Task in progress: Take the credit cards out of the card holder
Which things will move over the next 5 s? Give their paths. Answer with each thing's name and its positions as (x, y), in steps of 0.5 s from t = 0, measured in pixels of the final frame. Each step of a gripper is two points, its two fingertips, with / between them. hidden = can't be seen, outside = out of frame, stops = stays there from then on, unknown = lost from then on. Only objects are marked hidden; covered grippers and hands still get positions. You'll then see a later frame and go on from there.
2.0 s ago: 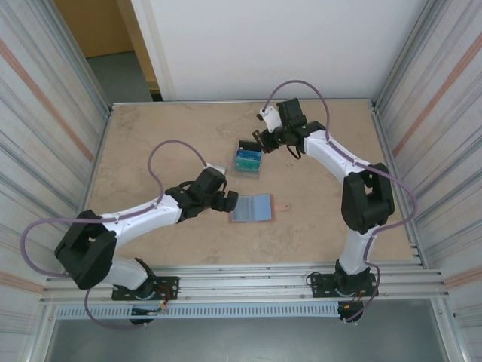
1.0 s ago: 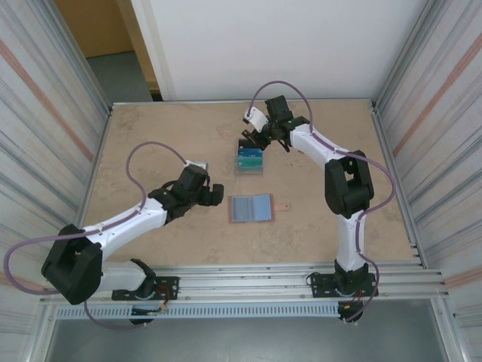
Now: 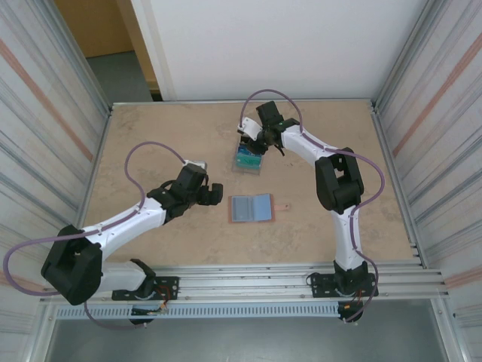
pink card holder with blue sleeves: (252, 208) (252, 208) (252, 208) (252, 208) (252, 208) (252, 208) (252, 208) (255, 205) (258, 202) (261, 199) (264, 198)
black credit card: hidden hidden hidden hidden hidden hidden (241, 209) (244, 207) (248, 205) (252, 203) (254, 204)
robot's left gripper: (191, 186)/(217, 188) (191, 186)/(217, 188) (182, 184)/(208, 182) (167, 191)/(194, 185) (166, 193)/(193, 186) (166, 194)/(192, 187) (167, 194)/(193, 188) (167, 194)/(194, 188) (172, 192)/(198, 186) (206, 191)/(232, 194) (216, 193)/(241, 197)
robot's right gripper: (250, 144)/(253, 139) (252, 135)/(256, 130) (253, 146)/(259, 143) (237, 201)/(245, 198) (234, 213)/(245, 209) (232, 213)/(245, 209) (236, 211)/(241, 210) (244, 208)/(245, 208) (258, 201)/(265, 200) (271, 196)/(277, 195) (270, 188)/(277, 187)

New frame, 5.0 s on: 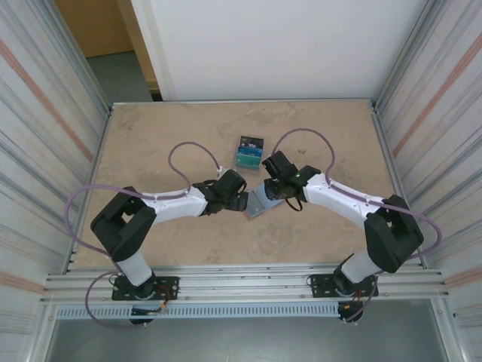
pink card holder with blue sleeves: (264, 198) (262, 199) (261, 199) (260, 200) (256, 202) (253, 204) stops
black credit card: (254, 204) (252, 204) (252, 204) (250, 203) (246, 204) (242, 205) stops
robot's left gripper: (216, 193)/(241, 197) (204, 198)/(229, 197) (203, 198)/(228, 197) (203, 198)/(228, 196) (202, 195)/(228, 193) (202, 195)/(228, 194) (204, 199)/(230, 199) (207, 203)/(232, 204) stops
robot's right gripper: (269, 188)/(276, 187) (250, 206)/(258, 202) (247, 209)/(256, 204) (249, 205)/(253, 203) (246, 205)/(249, 204) (257, 202)/(264, 200) (271, 198)/(279, 197) (254, 193)/(258, 193) (247, 201)/(250, 202) stops

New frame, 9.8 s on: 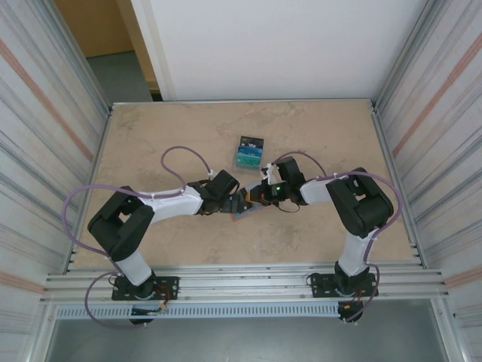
black credit card: (243, 200) (249, 196) (251, 164) (252, 143) (251, 136) (251, 139) stops
robot's left gripper: (209, 201)/(234, 202) (205, 198)/(230, 200) (205, 193)/(231, 197) (201, 189)/(227, 191) (197, 188)/(223, 189) (196, 188)/(222, 189) (195, 188)/(221, 189) (195, 188)/(221, 189) (186, 189)/(212, 186) (170, 194)/(195, 187) (166, 197)/(191, 189)
robot's right gripper: (246, 198)/(246, 198) (254, 196)/(254, 196) (259, 170)/(259, 170) (256, 137)/(256, 136) (256, 132)/(256, 132) (257, 135)/(257, 135) (256, 138)/(256, 137) (256, 140)/(258, 137) (251, 154)/(258, 149) (232, 199)/(242, 194) (228, 210)/(241, 204)

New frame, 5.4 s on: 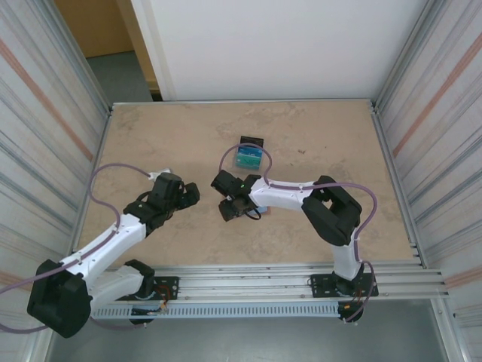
robot's left gripper: (167, 198)/(192, 189) (168, 199)/(193, 190) (171, 196)/(196, 188) (183, 193)/(209, 188) (206, 196)/(232, 197) (206, 200)/(231, 201) (207, 201)/(232, 203) (207, 201)/(232, 203) (206, 202)/(232, 204) (205, 202)/(230, 204) (203, 201)/(228, 203)
robot's right gripper: (226, 212)/(240, 205) (232, 208)/(238, 205) (239, 204)/(247, 201) (253, 200)/(262, 198) (269, 198)/(278, 197) (266, 189)/(272, 189) (247, 198)/(251, 198) (247, 200)/(250, 200) (245, 198)/(248, 199) stops

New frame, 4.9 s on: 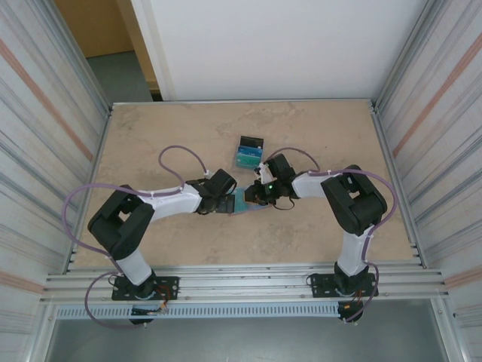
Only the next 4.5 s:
teal credit card: (240, 201) (240, 201) (242, 201) (247, 201) (247, 201) (247, 200) (252, 193) (260, 172) (252, 154) (249, 156)
robot's left gripper: (203, 201)/(228, 203) (201, 201)/(226, 203) (199, 201)/(224, 202) (202, 196)/(228, 198) (211, 196)/(236, 199) (211, 196)/(236, 200) (209, 195)/(234, 198) (199, 188)/(226, 190) (195, 194)/(221, 195) (191, 192)/(217, 192)
robot's right gripper: (242, 199)/(245, 200) (243, 202)/(244, 202) (248, 201)/(248, 201) (252, 202)/(253, 202) (252, 201)/(252, 202) (245, 198)/(248, 200) (256, 193)/(256, 193) (263, 164)/(263, 164) (253, 152)/(253, 152) (251, 152)/(251, 152)

